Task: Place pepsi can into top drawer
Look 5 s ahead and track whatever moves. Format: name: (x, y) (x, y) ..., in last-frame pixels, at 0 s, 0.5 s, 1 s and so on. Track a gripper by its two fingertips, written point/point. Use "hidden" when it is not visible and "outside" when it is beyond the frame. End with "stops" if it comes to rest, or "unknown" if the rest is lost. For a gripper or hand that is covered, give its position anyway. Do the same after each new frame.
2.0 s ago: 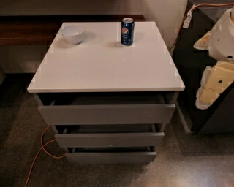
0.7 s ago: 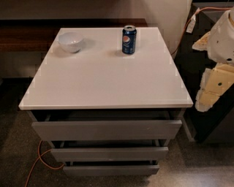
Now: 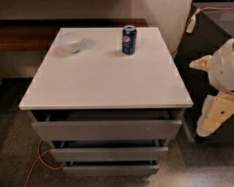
robot gripper with yellow fingers: (190, 65)/(201, 134) (181, 82)/(193, 150) (165, 95)/(174, 161) (156, 101)/(162, 167) (152, 106)/(158, 171) (146, 115)/(153, 177) (142, 118)/(149, 178) (139, 119)/(147, 174) (141, 117)/(147, 168) (142, 114)/(146, 162) (140, 115)/(142, 152)

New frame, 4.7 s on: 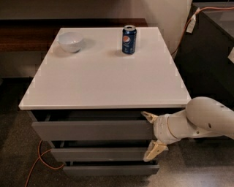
gray top drawer: (107, 125) (107, 125) (107, 127) (106, 129) (106, 131) (106, 131) (106, 133) stops
robot gripper with yellow fingers: (142, 112)/(146, 160) (140, 117)/(140, 148) (138, 121)/(139, 140) (138, 126)/(139, 136) (138, 130)/(138, 139) (138, 131)/(138, 140) (137, 133)/(137, 142) (137, 134)/(137, 144) (137, 134)/(137, 144) (135, 134)/(135, 159) (134, 133)/(133, 175)

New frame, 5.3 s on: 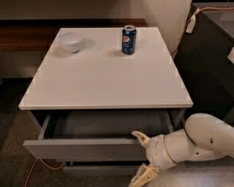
gray top drawer: (106, 134) (105, 139) (105, 145) stops
robot gripper with yellow fingers: (133, 133)/(131, 186) (127, 146)/(124, 174) (125, 160)/(125, 171) (124, 163)/(124, 172) (126, 161)/(126, 166) (128, 152)/(129, 163) (132, 132)/(134, 167) (138, 112)/(145, 160) (140, 105)/(148, 153) (138, 100)/(148, 146) (137, 84)/(147, 136)

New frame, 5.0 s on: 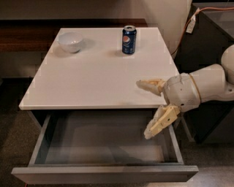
robot gripper with yellow fingers: (137, 84)/(147, 136) (142, 72)/(149, 118) (146, 61)/(147, 102) (150, 51)/(144, 85) (151, 43)/(139, 73) (153, 39)/(139, 68) (151, 37)/(136, 63) (149, 33)/(131, 55) (144, 30)/(125, 49) (138, 29)/(123, 43) (133, 29)/(121, 40)

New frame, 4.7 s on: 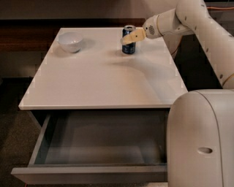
blue Pepsi can: (129, 40) (129, 40) (130, 40) (131, 40) (129, 45) (127, 47) (124, 50) (122, 53) (121, 56) (114, 72) (110, 86)
robot gripper with yellow fingers: (136, 29)/(122, 42) (131, 29)/(121, 39) (125, 29)/(120, 37) (126, 29)/(121, 38) (124, 32)/(120, 42) (121, 34)/(117, 45) (119, 37)/(114, 49) (117, 39)/(112, 52) (116, 41)/(111, 55) (107, 56)/(104, 73) (102, 70)/(100, 89)

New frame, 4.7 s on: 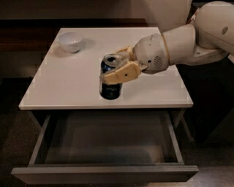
blue Pepsi can: (111, 77) (109, 91) (107, 105) (104, 116) (102, 119) (101, 124) (101, 129) (101, 130) (103, 133) (103, 135) (102, 137)
robot gripper with yellow fingers: (105, 60)/(101, 79) (101, 74)/(99, 94) (98, 88)/(97, 110) (95, 99)/(94, 121) (93, 102)/(91, 125) (93, 108)/(90, 131) (94, 114)/(90, 135) (95, 115)/(91, 135) (97, 118)/(92, 138) (97, 121)/(92, 140) (97, 124)/(91, 142)

